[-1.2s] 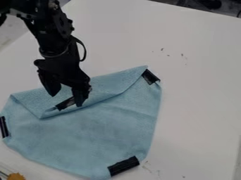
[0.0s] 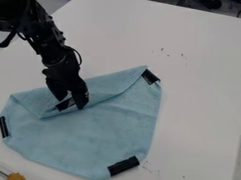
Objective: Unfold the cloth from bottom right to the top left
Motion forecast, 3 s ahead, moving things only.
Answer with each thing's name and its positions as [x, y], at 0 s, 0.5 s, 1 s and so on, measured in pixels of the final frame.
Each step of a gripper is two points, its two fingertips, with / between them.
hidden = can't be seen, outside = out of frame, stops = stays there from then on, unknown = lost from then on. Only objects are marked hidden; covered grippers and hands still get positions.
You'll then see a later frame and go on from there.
blue cloth with black tape: [87, 123] [87, 123] [87, 122] [85, 116] [84, 113] [84, 111] [83, 110]
black robot gripper: [61, 101]/[81, 109] [68, 105]/[77, 107] [68, 89]/[74, 90] [68, 65]/[74, 65] [65, 54]/[73, 57] [60, 47]/[70, 54] [55, 40]/[68, 51]

